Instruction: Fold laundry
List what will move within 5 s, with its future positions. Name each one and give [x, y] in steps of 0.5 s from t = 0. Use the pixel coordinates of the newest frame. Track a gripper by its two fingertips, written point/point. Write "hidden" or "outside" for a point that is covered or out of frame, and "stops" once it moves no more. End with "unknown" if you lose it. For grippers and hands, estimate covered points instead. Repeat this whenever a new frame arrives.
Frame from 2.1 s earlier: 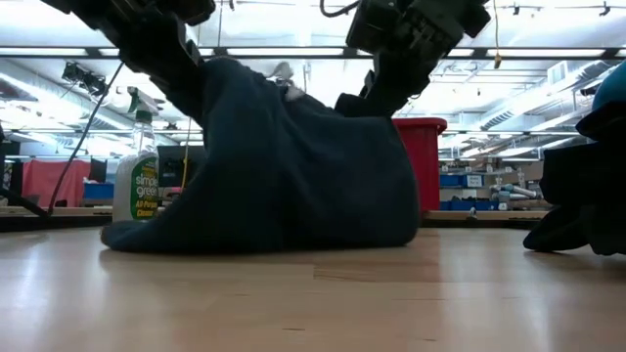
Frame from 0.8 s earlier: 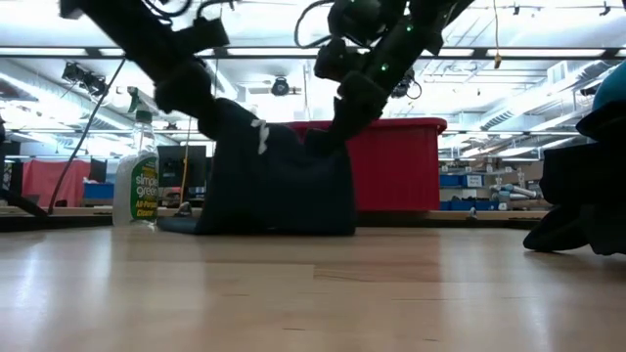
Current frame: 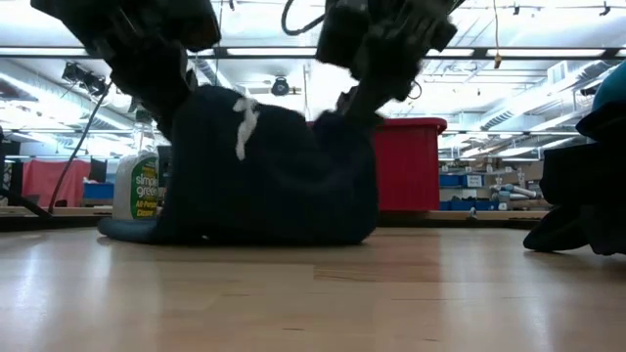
dark blue shorts with white drawstring: [261, 178] [231, 179] [222, 181] [217, 182] [206, 192] [201, 206] [210, 211] [262, 210] [262, 211] [260, 211] [201, 215]
robot's left gripper: [208, 138]/[207, 136] [209, 101]/[207, 99] [206, 107]/[204, 104] [216, 101]/[213, 99] [185, 115]/[133, 101] [186, 84]/[136, 49] [186, 149]/[163, 132] [223, 133]/[216, 119] [258, 180]/[259, 177] [252, 228]/[251, 226] [188, 194]/[189, 177]
robot's right gripper: [342, 119]/[331, 141] [440, 102]/[400, 141] [283, 30]/[282, 71] [336, 164]/[349, 178] [326, 161]/[335, 177] [327, 179]/[333, 188] [314, 224]/[320, 227] [321, 219]/[332, 216] [306, 177]/[316, 183] [325, 180]/[335, 192] [367, 204]/[370, 206]

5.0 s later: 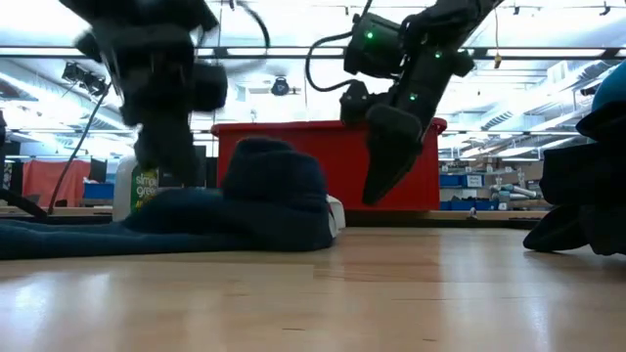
dark blue shorts with white drawstring: [201, 215] [196, 217] [196, 220] [192, 223] [191, 224] [189, 225] [195, 223] [232, 208] [221, 232] [219, 242] [219, 242]
robot's left gripper: [188, 194]/[189, 177] [189, 212]/[189, 211] [142, 232]/[139, 222] [180, 202]/[179, 192] [172, 237]/[172, 237] [168, 241]/[168, 239] [164, 243]/[165, 241] [153, 249]/[152, 248] [150, 251]/[149, 249] [154, 238]/[149, 234] [178, 195]/[173, 177]
robot's right gripper: [367, 204]/[370, 206] [285, 159]/[293, 169] [308, 219]/[313, 221] [308, 162]/[314, 170] [248, 169]/[261, 175] [247, 184]/[260, 187] [289, 222]/[296, 221] [354, 200]/[356, 200] [395, 218]/[403, 219] [426, 179]/[446, 188] [316, 179]/[335, 191]

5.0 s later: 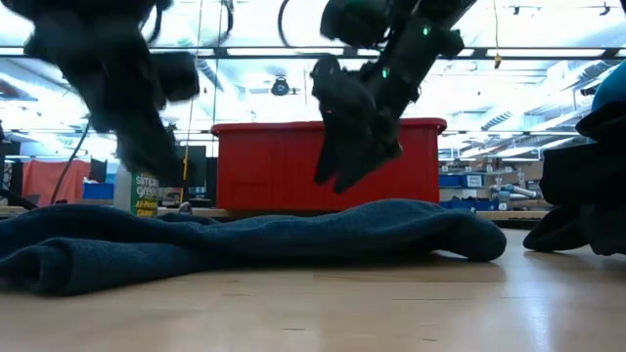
dark blue shorts with white drawstring: [219, 242] [219, 242] [219, 242] [219, 242] [219, 241] [216, 234] [209, 206] [215, 191] [256, 195] [247, 194] [246, 194]
robot's left gripper: [178, 195]/[173, 177] [54, 151]/[1, 90] [37, 238]/[1, 238] [36, 191]/[6, 188] [49, 246]/[33, 256] [55, 213]/[54, 213] [97, 98]/[96, 97] [152, 112]/[152, 112] [190, 131]/[190, 131] [174, 126]/[173, 126] [187, 131]/[186, 131]
robot's right gripper: [316, 179]/[335, 191] [321, 240]/[332, 240] [321, 241]/[332, 241] [321, 241]/[332, 241] [318, 240]/[329, 241] [318, 240]/[329, 241] [318, 240]/[329, 241] [319, 241]/[329, 241] [322, 243]/[331, 243] [326, 244]/[335, 245] [327, 246]/[335, 245]

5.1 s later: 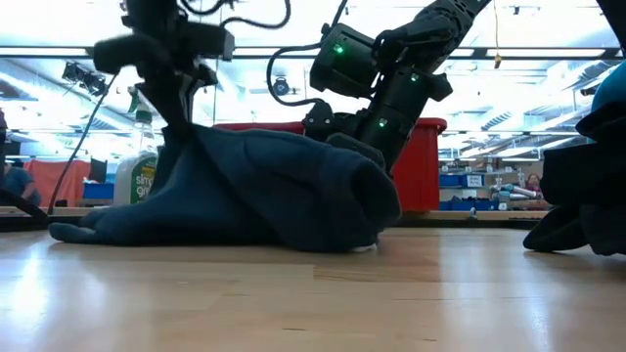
dark blue shorts with white drawstring: [246, 195] [256, 201] [256, 201] [255, 204] [257, 204] [259, 204] [282, 190] [296, 184] [291, 194] [273, 203] [256, 212]
robot's left gripper: [184, 138]/[183, 138] [185, 158]/[184, 158] [184, 159]/[184, 159] [173, 173]/[173, 173] [167, 180]/[166, 180] [166, 179]/[166, 179] [144, 154]/[143, 153] [155, 122]/[154, 121] [143, 155]/[142, 154] [146, 168]/[145, 167] [152, 198]/[152, 198]
robot's right gripper: [327, 246]/[335, 245] [327, 177]/[333, 186] [349, 43]/[336, 86] [338, 119]/[326, 141] [313, 185]/[316, 177] [341, 180]/[340, 180] [394, 62]/[392, 66] [427, 65]/[424, 70] [417, 118]/[415, 122] [384, 126]/[384, 130] [367, 144]/[367, 147]

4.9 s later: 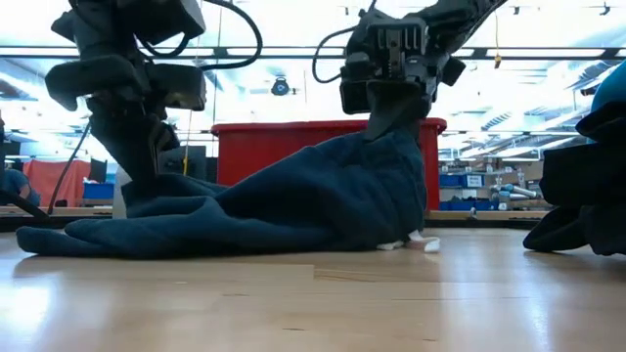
dark blue shorts with white drawstring: [261, 210] [237, 218] [213, 225] [245, 216] [244, 216] [246, 218] [250, 222] [261, 224] stops
robot's left gripper: [151, 197]/[150, 196] [169, 194]/[169, 194] [158, 197]/[158, 197] [160, 195]/[160, 195] [156, 196]/[156, 196] [156, 196]/[156, 196] [144, 204]/[143, 204] [142, 176]/[140, 171] [151, 196]/[152, 198] [154, 216]/[155, 218] [150, 237]/[150, 237]
robot's right gripper: [367, 138]/[367, 141] [353, 182]/[353, 185] [332, 225]/[339, 234] [338, 194]/[356, 216] [353, 194]/[374, 217] [339, 129]/[350, 159] [298, 189]/[315, 208] [311, 219]/[333, 235] [304, 214]/[325, 231] stops

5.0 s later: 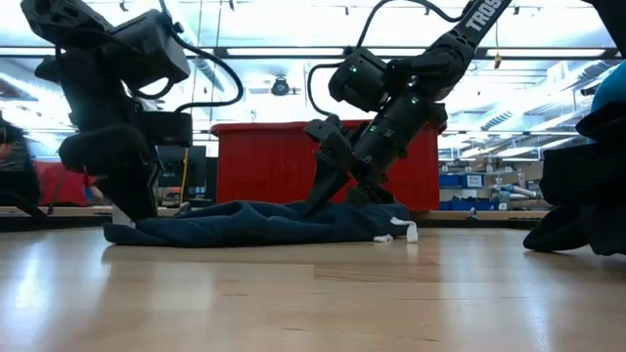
robot's left gripper: [150, 237]/[150, 237] [149, 205]/[148, 205] [142, 206]/[138, 205] [150, 209]/[139, 210] [161, 217]/[155, 218] [156, 227]/[154, 227] [164, 192]/[164, 192] [169, 179]/[169, 179] [174, 186]/[174, 186] [193, 192]/[193, 192] [212, 199]/[212, 200]

